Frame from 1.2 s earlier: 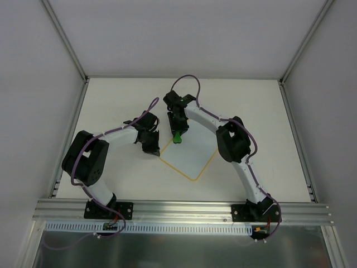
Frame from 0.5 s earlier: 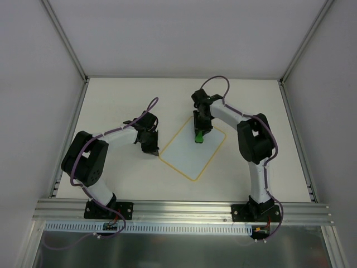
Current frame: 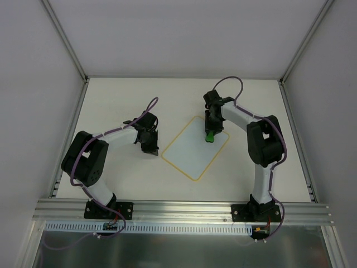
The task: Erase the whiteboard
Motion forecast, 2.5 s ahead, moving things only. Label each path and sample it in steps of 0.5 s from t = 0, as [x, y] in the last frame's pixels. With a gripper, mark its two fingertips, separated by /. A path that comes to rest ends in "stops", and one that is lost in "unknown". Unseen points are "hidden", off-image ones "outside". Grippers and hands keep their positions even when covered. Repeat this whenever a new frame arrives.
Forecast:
green eraser: [210, 136] [246, 126] [254, 131] stops
robot's left gripper: [158, 154]/[158, 154] [152, 139]/[159, 138] [135, 129]/[153, 125] [123, 119]/[143, 115] [84, 102]/[110, 98] [68, 104]/[97, 102]
robot's right gripper: [209, 134]/[213, 134] [245, 122]/[250, 123] [255, 130]/[261, 133] [256, 118]/[272, 127] [288, 95]/[313, 104] [288, 114]/[318, 117]

